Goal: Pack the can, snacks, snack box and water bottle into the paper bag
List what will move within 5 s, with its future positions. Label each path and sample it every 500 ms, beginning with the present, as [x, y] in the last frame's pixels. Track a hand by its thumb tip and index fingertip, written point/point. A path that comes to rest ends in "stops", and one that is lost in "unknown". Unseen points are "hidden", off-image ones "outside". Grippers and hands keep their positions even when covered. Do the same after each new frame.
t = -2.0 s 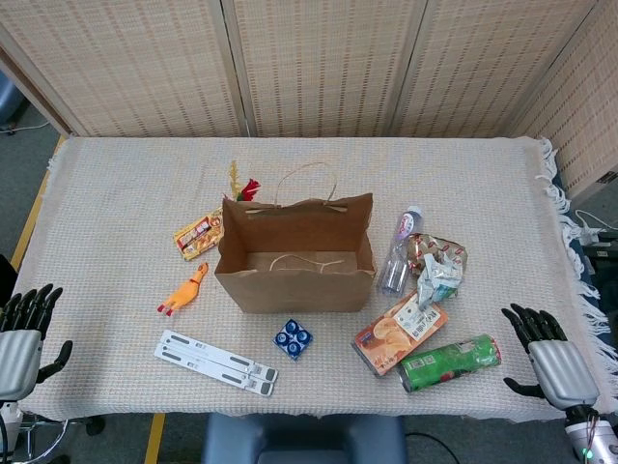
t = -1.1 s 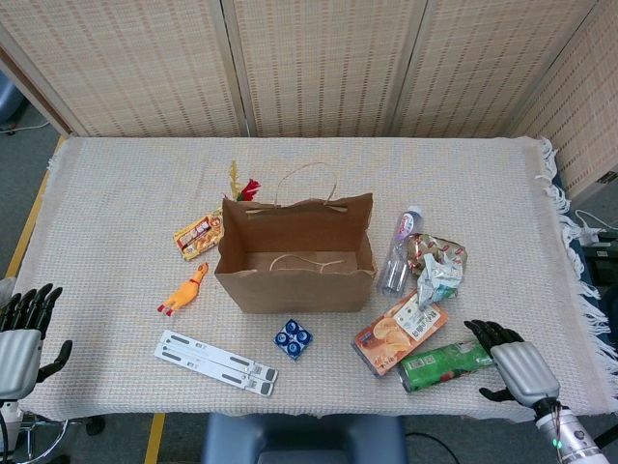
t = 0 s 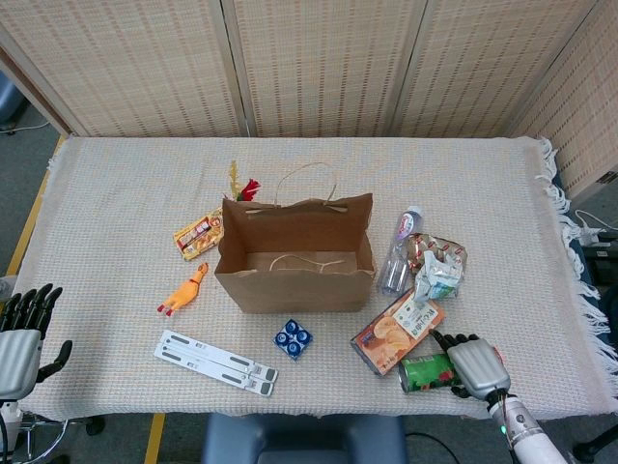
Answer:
green chip can: [451, 369] [445, 372] [462, 324] [436, 225] [294, 210] [289, 232] [303, 260] [307, 266] stops
white and green snack packet: [437, 276] [436, 276] [436, 276] [436, 276] [436, 276] [436, 276] [436, 276] [436, 276] [435, 276] [437, 267] [454, 213]
right robot hand: [452, 389]/[431, 331] [445, 389]/[430, 339] [463, 345]/[461, 304] [434, 253]/[437, 202] [303, 236]/[299, 186] [292, 250]/[283, 179] [341, 242]/[338, 158] [428, 277]/[430, 204] [437, 300]/[435, 239] [433, 283]/[435, 246] [447, 229]/[461, 187]

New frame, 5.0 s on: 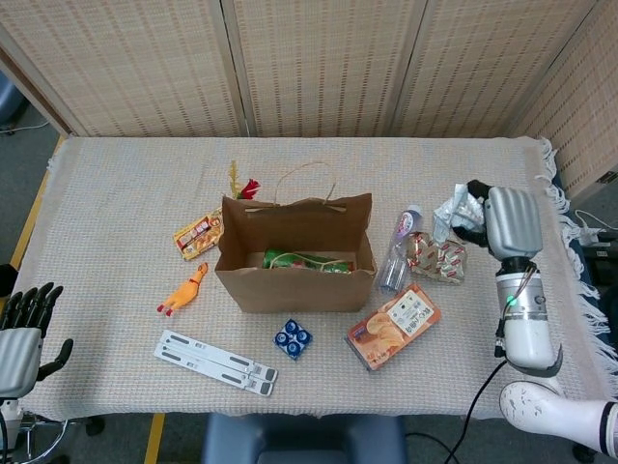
white and green snack packet: [461, 213] [354, 214] [327, 235] [377, 233] [313, 268] [280, 277] stops
gold and red snack packet: [436, 257] [436, 257] [436, 257] [436, 257] [436, 257] [436, 257] [436, 257] [435, 258] [444, 246] [420, 211] [302, 210]
right robot hand: [454, 229]/[468, 188] [355, 231]/[356, 181] [323, 252]/[316, 170] [383, 238]/[394, 145] [394, 236]/[405, 149] [423, 256]/[430, 178] [442, 285]/[447, 222] [431, 279]/[437, 230] [447, 251]/[451, 225] [428, 218]/[432, 191] [316, 222]/[315, 186]

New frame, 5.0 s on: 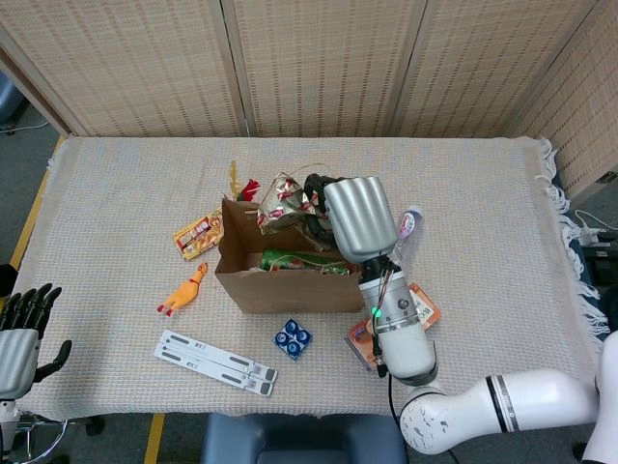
gold and red snack packet: [295, 210] [287, 259] stops
orange and blue snack box: [393, 327] [393, 327] [393, 327] [393, 327] [393, 327] [391, 325] [390, 325] [390, 326] [399, 318] [420, 265] [385, 216]
right robot hand: [309, 222]/[307, 186] [321, 249]/[313, 169] [405, 250]/[409, 167] [435, 334]/[395, 276] [408, 352]/[364, 302] [396, 353]/[357, 307] [391, 354]/[353, 309] [392, 355]/[355, 313] [399, 348]/[367, 303] [419, 301]/[391, 238] [388, 260]/[354, 185]

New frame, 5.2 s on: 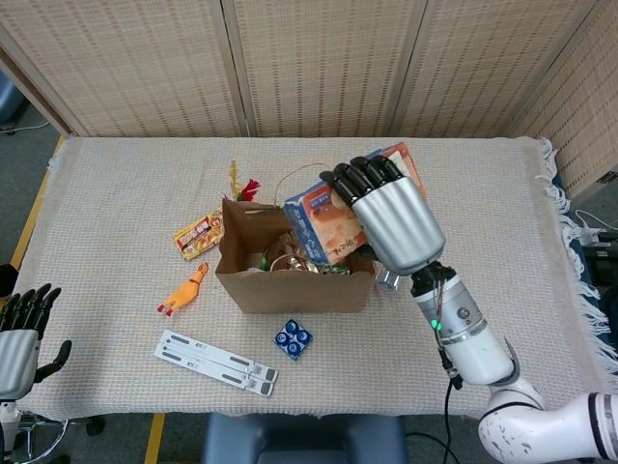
orange and blue snack box: [355, 205] [332, 208] [351, 202] [345, 212] [333, 228] [342, 233] stops
clear water bottle: [401, 247] [401, 247] [401, 247] [401, 247] [401, 247] [401, 247] [401, 247] [401, 247] [401, 248] [409, 241] [434, 196]
right robot hand: [360, 251]/[322, 175] [335, 255]/[325, 174] [361, 241]/[333, 178] [375, 237]/[331, 184] [380, 229]/[339, 174] [407, 243]/[374, 184] [445, 282]/[406, 230] [418, 285]/[391, 261] [405, 267]/[378, 257] [418, 245]/[390, 242] [451, 205]/[417, 199]

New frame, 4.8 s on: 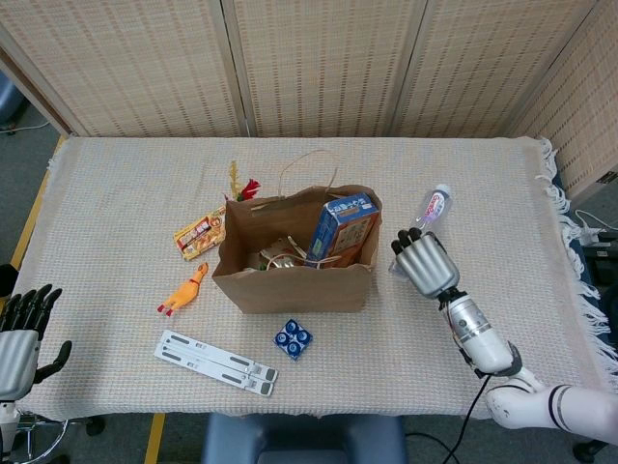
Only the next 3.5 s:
clear water bottle: [421, 231] [453, 144] [330, 165] [295, 200] [299, 208] [307, 251] [307, 261] [308, 260]
right robot hand: [432, 235]/[404, 232] [481, 160]/[436, 149] [365, 204]/[317, 184] [325, 246]/[311, 231] [324, 251]/[312, 235] [329, 250]/[278, 212] [375, 231]/[357, 182] [456, 315]/[445, 251]

